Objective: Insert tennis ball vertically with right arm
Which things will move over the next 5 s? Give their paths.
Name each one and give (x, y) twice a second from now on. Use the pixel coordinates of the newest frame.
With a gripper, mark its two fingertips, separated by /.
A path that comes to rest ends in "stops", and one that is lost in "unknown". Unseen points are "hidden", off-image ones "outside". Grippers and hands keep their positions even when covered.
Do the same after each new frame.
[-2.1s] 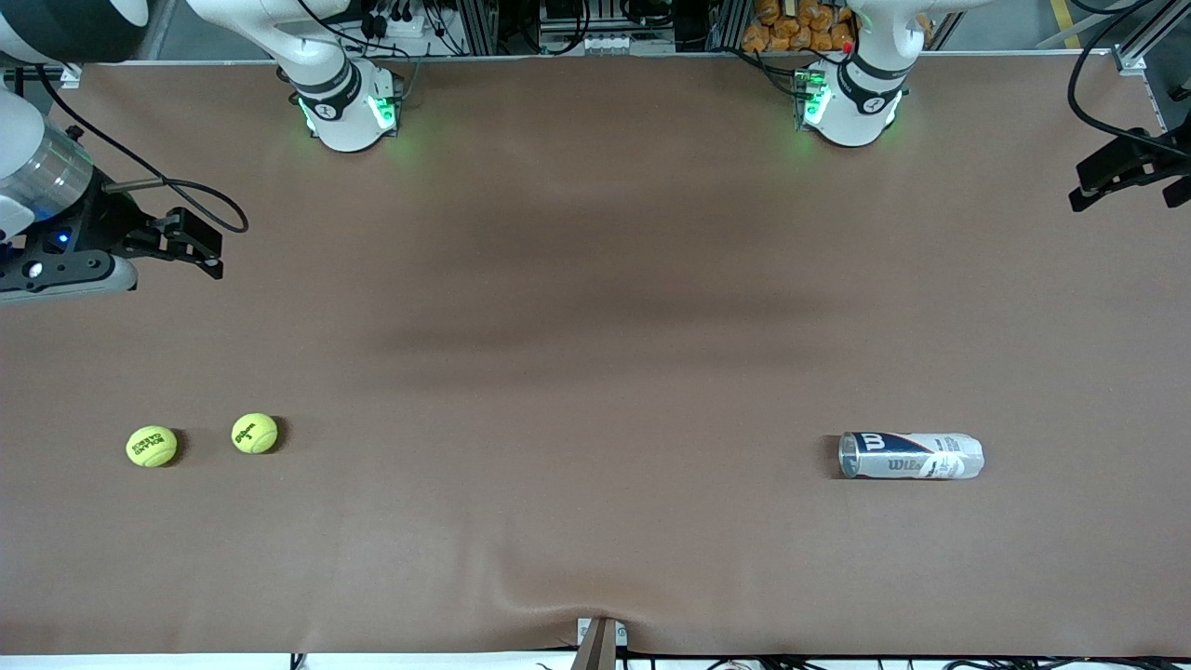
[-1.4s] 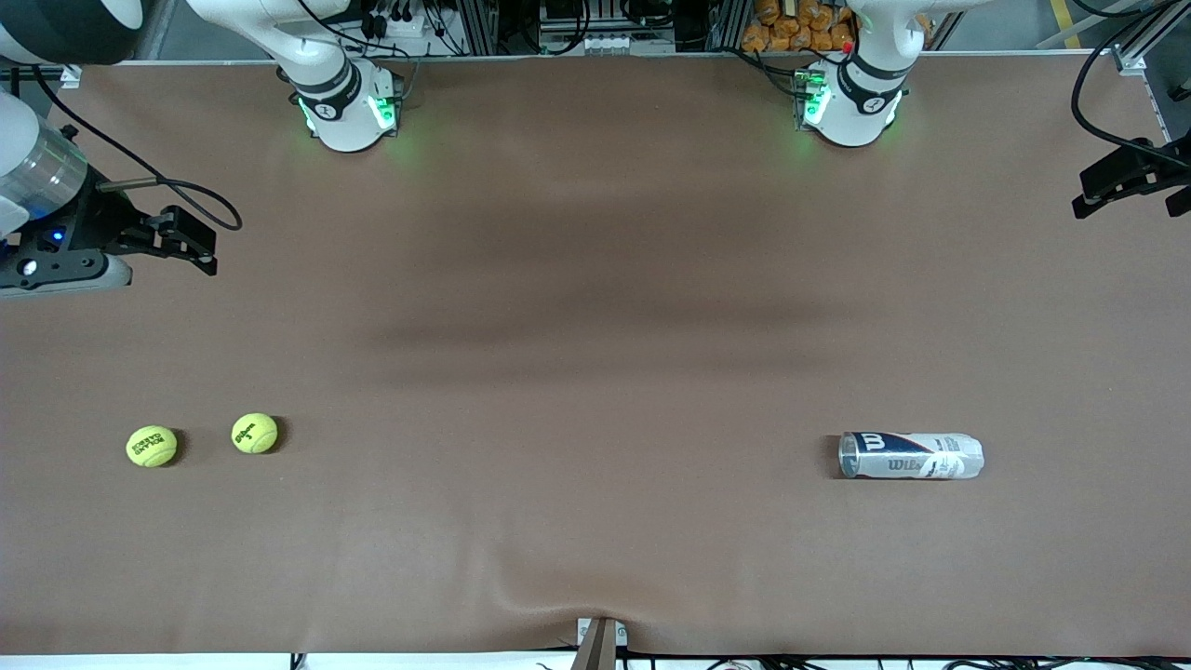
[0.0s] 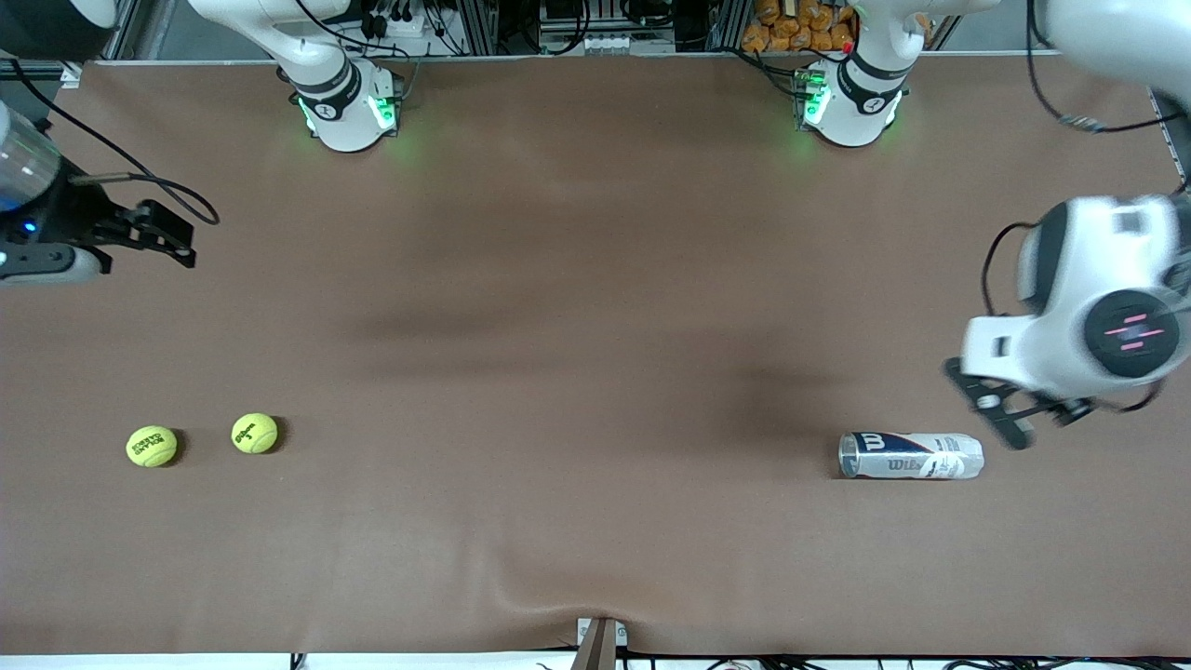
white and blue tennis ball can: (910, 456) (910, 456) (909, 456) (907, 456) (905, 456) (886, 459) (867, 462) (821, 470) (750, 483) (680, 493) (578, 447)
robot's left gripper: (994, 349)/(1042, 401) (953, 398)/(984, 451) (926, 421)/(952, 472) (903, 427)/(926, 476) (900, 430)/(922, 479) (902, 438)/(919, 475) (881, 446)/(897, 484) (817, 446)/(836, 485) (741, 465)/(769, 506) (653, 487)/(691, 525) (545, 446)/(580, 479)
robot's right gripper: (113, 267)/(190, 261) (168, 295)/(236, 289) (187, 333)/(248, 328) (193, 372)/(252, 366) (231, 400)/(284, 393) (227, 409)/(281, 402) (206, 424)/(260, 420) (215, 430)/(267, 426) (208, 438)/(261, 435) (219, 438)/(271, 436) (230, 444)/(267, 442)

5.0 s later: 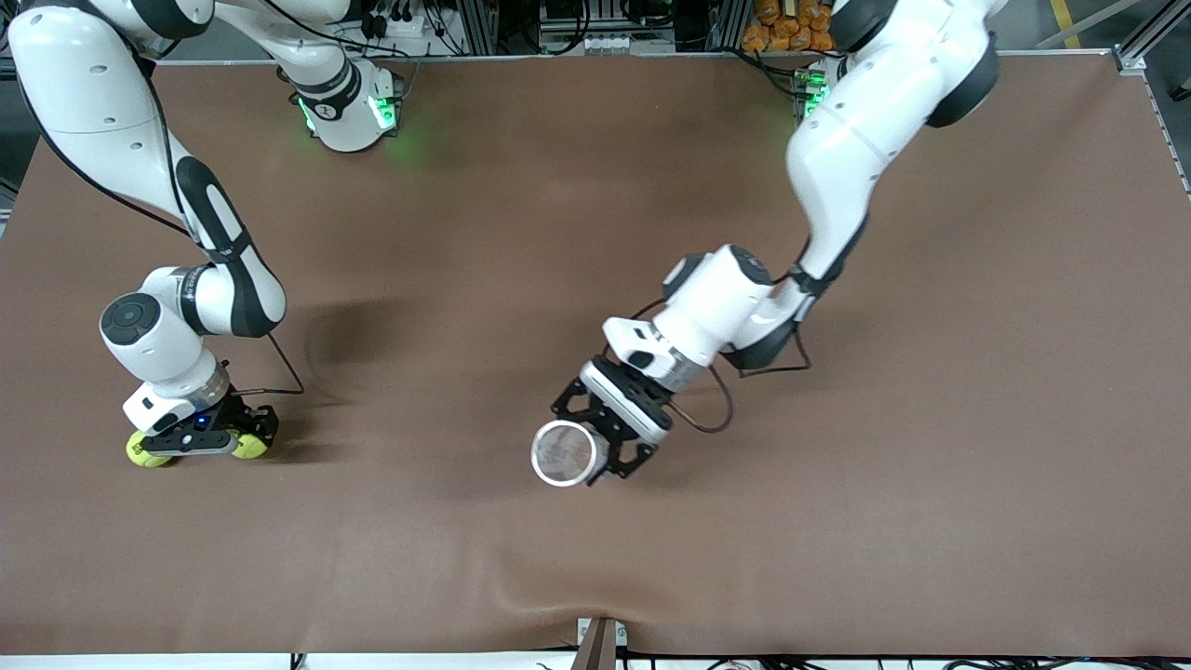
yellow tennis ball: (247, 437) (243, 406) (238, 375) (255, 343) (281, 311) (312, 287) (367, 301) (423, 315) (468, 336) (487, 374) (497, 380)
white and blue tennis ball can: (579, 448) (558, 427) (538, 406) (527, 394) (520, 385) stops
robot's left gripper: (549, 448)/(584, 482) (513, 417)/(547, 447) (515, 410)/(548, 436) (493, 385)/(525, 410) stops
robot's right gripper: (230, 444)/(266, 442) (232, 437)/(270, 434) (218, 388)/(260, 383) (227, 319)/(272, 312) (263, 286)/(310, 279) (291, 289)/(337, 284) (319, 303)/(364, 299) (401, 307)/(442, 309) (451, 343)/(494, 348) (468, 376)/(510, 379) (477, 379)/(519, 381)

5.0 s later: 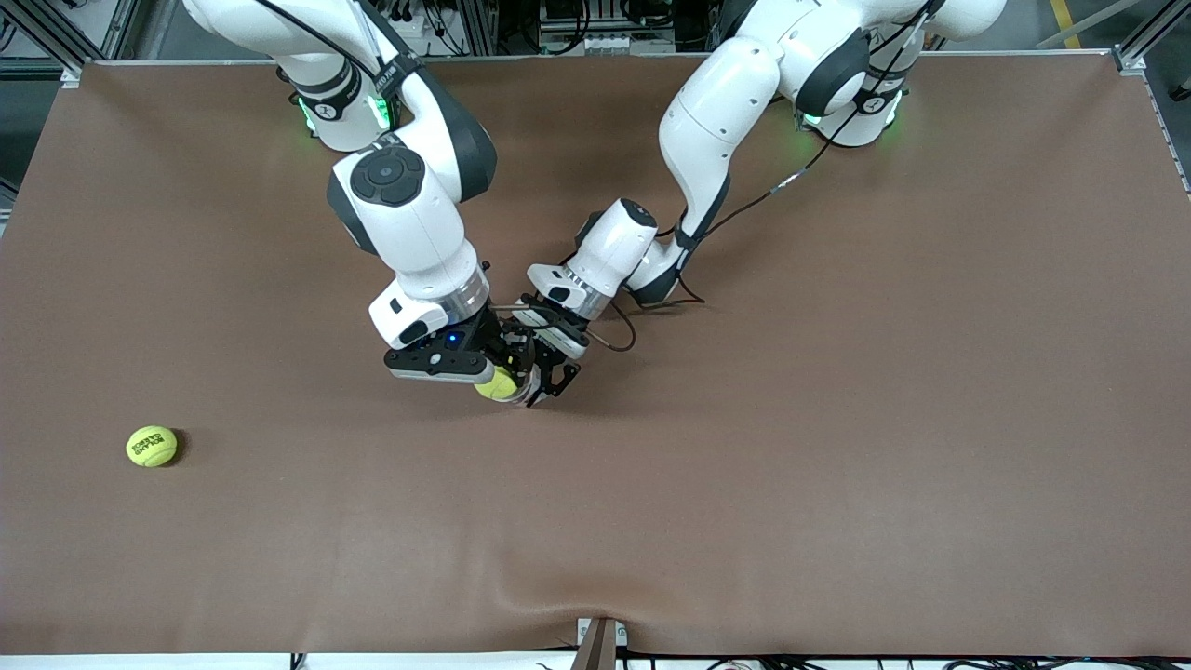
robot's right gripper: (477, 378)/(519, 381) (478, 380)/(519, 383) (469, 375)/(526, 380) (444, 376)/(502, 382) (324, 346)/(389, 345) (200, 309)/(270, 304) (63, 315)/(136, 308) (78, 377)/(143, 366) (94, 424)/(155, 412) (102, 442)/(161, 431) (116, 449)/(173, 438)

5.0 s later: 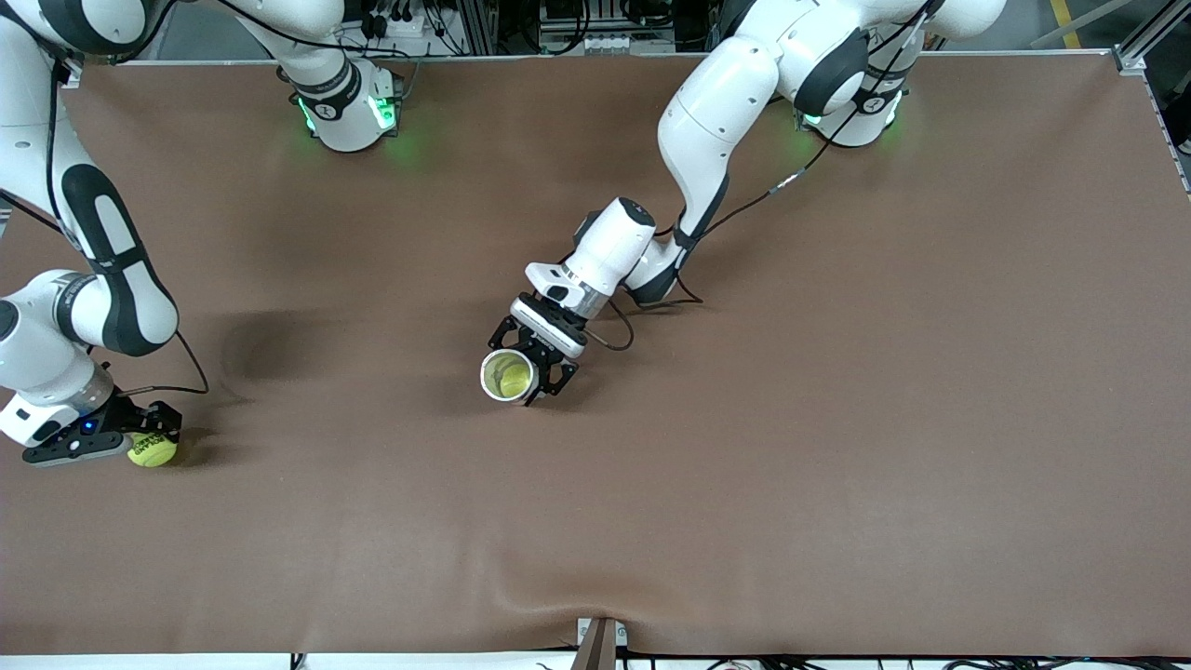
yellow tennis ball: (151, 447) (148, 448) (141, 449) (165, 402) (273, 360) (391, 339) (492, 355) (513, 363) stops
robot's right gripper: (116, 449)/(172, 438) (124, 454)/(163, 446) (117, 455)/(156, 446) (132, 411)/(174, 402) (252, 356)/(296, 357) (370, 330)/(413, 338) (477, 346)/(516, 356) (487, 353)/(525, 364) (489, 345)/(538, 361) (474, 348)/(529, 367) (468, 341)/(521, 358)

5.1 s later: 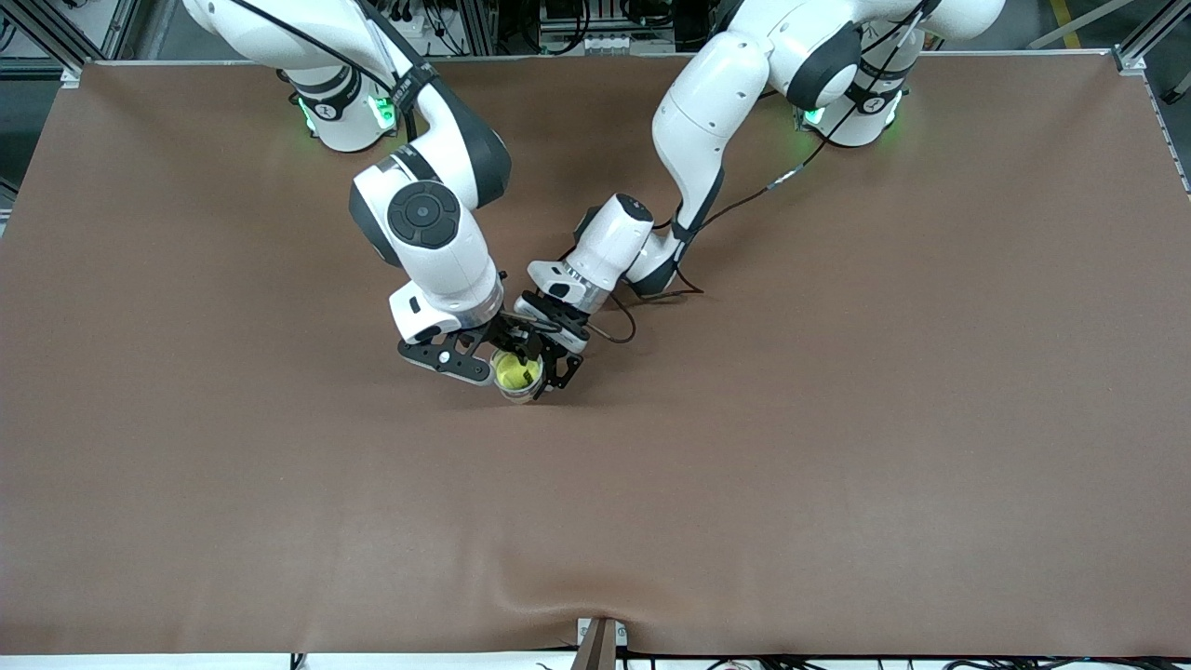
robot's left gripper: (497, 372)/(533, 397) (499, 374)/(535, 399) (500, 373)/(535, 399) (501, 372)/(538, 400) (507, 370)/(546, 399) (520, 361)/(561, 389) (543, 334)/(584, 360) (564, 317)/(607, 339) (577, 320)/(623, 342) (621, 342)/(670, 364) (775, 392)/(834, 409)
robot's right gripper: (470, 342)/(523, 358) (386, 345)/(445, 358) (194, 284)/(266, 289) (132, 246)/(208, 252) (81, 213)/(159, 218) (94, 240)/(171, 243) (98, 241)/(176, 243) (89, 247)/(166, 250) (82, 246)/(159, 251) (39, 248)/(119, 248) (1, 237)/(81, 239)

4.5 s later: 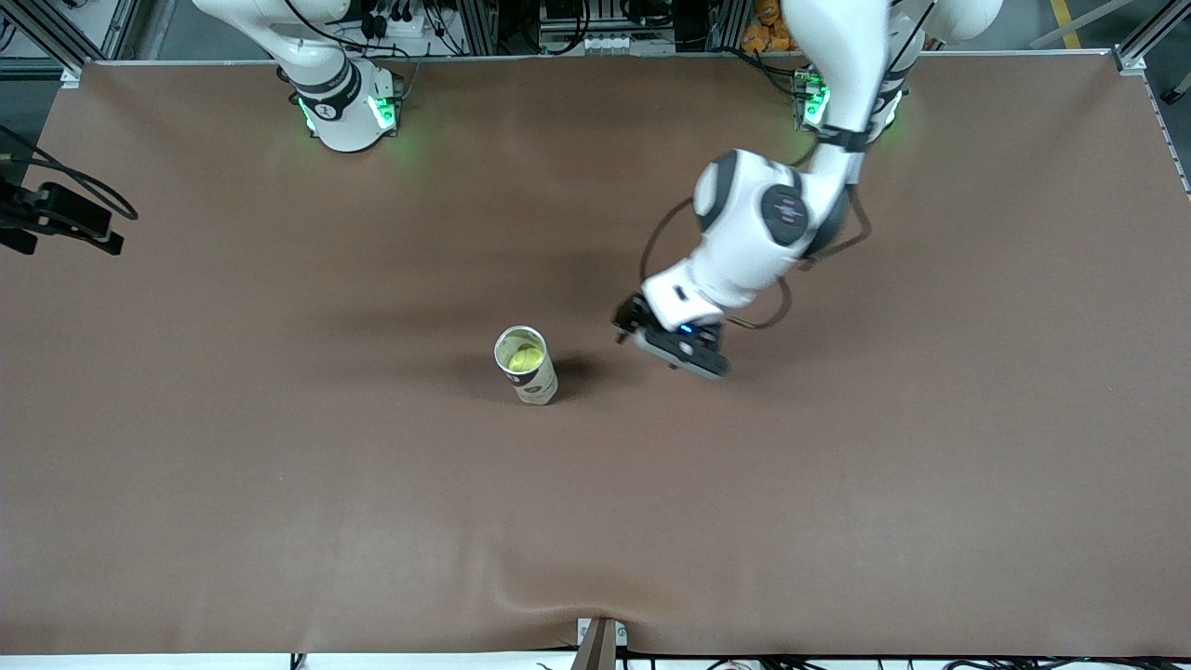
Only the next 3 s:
robot's left gripper: (625, 343)/(674, 365) (782, 393)/(842, 409) (962, 388)/(1026, 391) (1047, 319)/(1122, 320) (1092, 288)/(1172, 290) (1029, 269)/(1113, 264) (1034, 269)/(1117, 263)
robot's right gripper: (38, 247)/(117, 247) (2, 236)/(82, 238) (17, 228)/(96, 229) (20, 229)/(99, 230) (20, 230)/(98, 231) (13, 229)/(91, 231) (9, 243)/(88, 246)

